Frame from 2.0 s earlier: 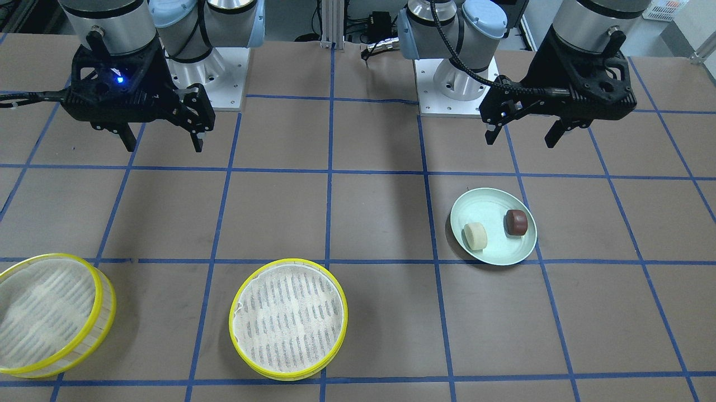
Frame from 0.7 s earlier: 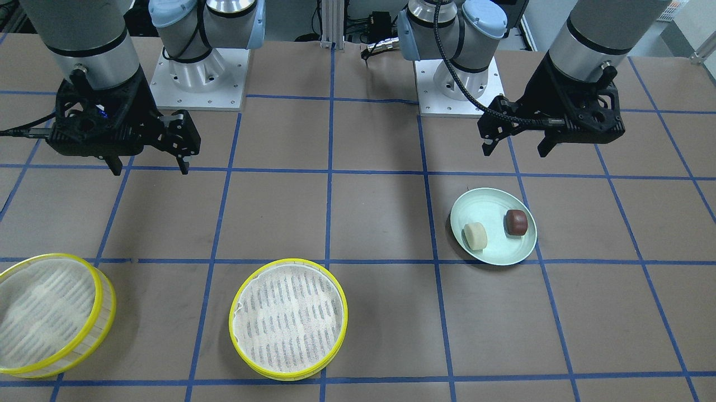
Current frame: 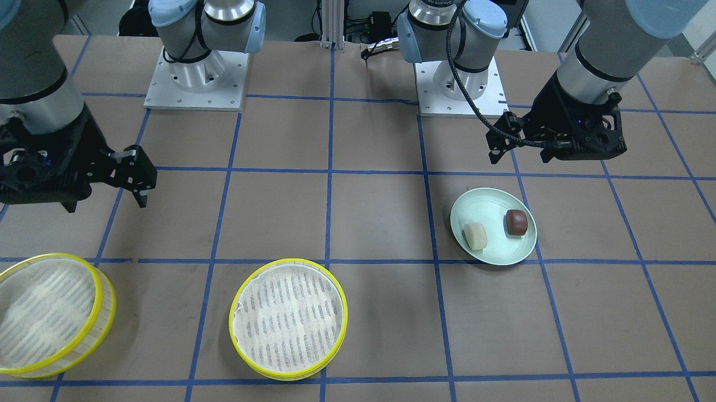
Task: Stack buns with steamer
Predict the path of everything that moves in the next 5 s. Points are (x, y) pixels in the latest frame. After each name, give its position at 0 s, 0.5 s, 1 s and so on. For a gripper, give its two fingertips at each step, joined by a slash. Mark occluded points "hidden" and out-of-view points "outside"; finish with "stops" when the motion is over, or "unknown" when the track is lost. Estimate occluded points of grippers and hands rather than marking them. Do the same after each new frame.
white bun: (475, 236) (475, 236) (475, 236) (475, 236) (475, 236) (475, 236) (470, 242) (457, 260) (443, 278) (391, 292) (341, 303)
yellow-rimmed steamer tray: (47, 315) (47, 315) (47, 315) (47, 315) (47, 315) (47, 315) (47, 314) (48, 312) (49, 311) (44, 305) (40, 299)
robot's left gripper: (536, 162)/(490, 163) (533, 168)/(488, 168) (518, 202)/(477, 204) (505, 229)/(467, 231) (494, 238)/(465, 239) (488, 238)/(463, 239) (481, 241)/(467, 242) (484, 253)/(481, 253) (452, 274)/(449, 275) (378, 294)/(375, 294) (338, 303)/(336, 303)
robot's right gripper: (143, 201)/(78, 206) (78, 241)/(11, 246) (11, 285)/outside outside outside outside outside outside outside outside outside

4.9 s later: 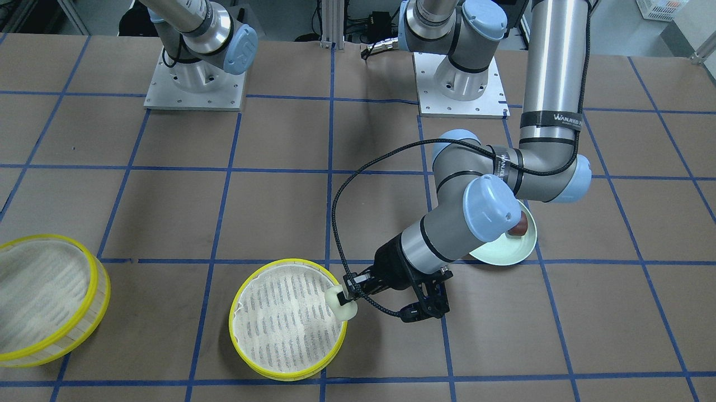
white bun: (341, 303) (336, 306) (332, 310) (328, 313) (328, 313) hidden hidden hidden hidden hidden hidden
yellow-rimmed steamer tray: (39, 299) (47, 295) (54, 291) (67, 288) (106, 291) (165, 294) (224, 298) (283, 301) (285, 304) stops
robot's left gripper: (340, 302)/(338, 302) (334, 306)/(331, 307) (342, 300)/(317, 308) (342, 293)/(310, 306) (415, 298)/(376, 307) (512, 265)/(471, 272) (534, 248)/(495, 246) (523, 239)/(487, 234) (529, 240)/(492, 235) (526, 238)/(491, 232) (517, 233)/(489, 228)
robot's right gripper: outside outside outside outside (41, 284)/(36, 284) (157, 279)/(152, 279) (222, 285)/(218, 285) (228, 292)/(224, 291) (230, 294)/(226, 293) stops

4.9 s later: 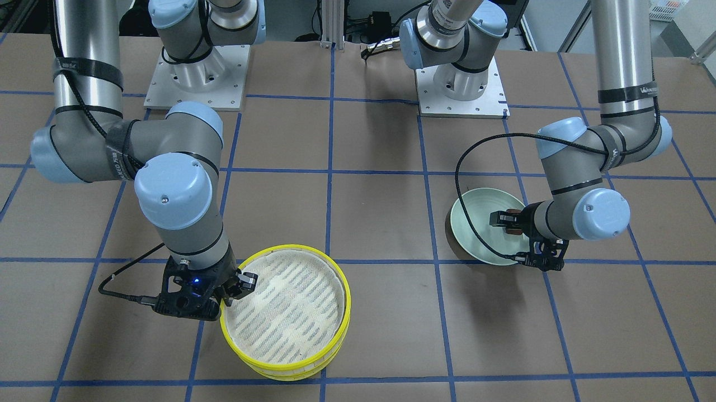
brown bun: (516, 222) (512, 223) (493, 238) (472, 254) (451, 271) (393, 279) (346, 286) (335, 294) (331, 300) stops
robot's left gripper: (518, 233)/(488, 228) (508, 234)/(500, 233) (515, 251)/(510, 250) (507, 263)/(503, 263) (464, 273)/(461, 274) (395, 282)/(392, 282) (346, 295)/(342, 295) (333, 304)/(330, 305) (343, 297)/(316, 308) (357, 291)/(319, 305) (456, 272)/(411, 275)
robot's right gripper: (230, 299)/(226, 298) (230, 300)/(226, 299) (231, 298)/(227, 297) (237, 298)/(219, 296) (236, 266)/(185, 261) (221, 162)/(163, 158) (216, 119)/(157, 114) stops

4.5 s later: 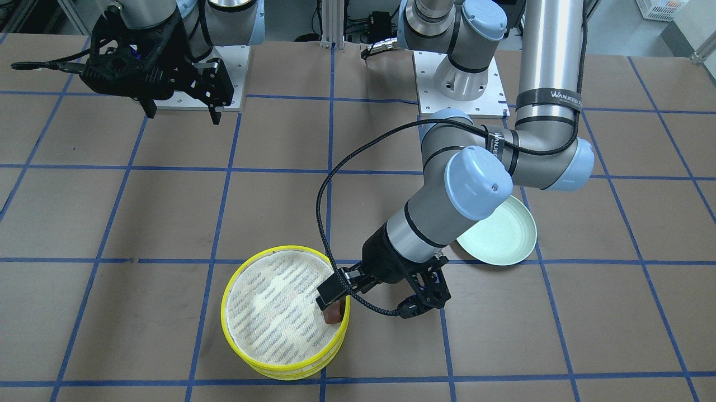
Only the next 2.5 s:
robot's left gripper: (357, 291)/(319, 304) (457, 271)/(412, 275) (523, 212)/(474, 215) (537, 166)/(485, 169) (537, 145)/(484, 147) (533, 142)/(481, 144)
robot's right gripper: (216, 122)/(157, 116) (216, 122)/(158, 116) (214, 132)/(154, 128) (210, 140)/(148, 136) (213, 147)/(151, 147) (214, 149)/(153, 150)

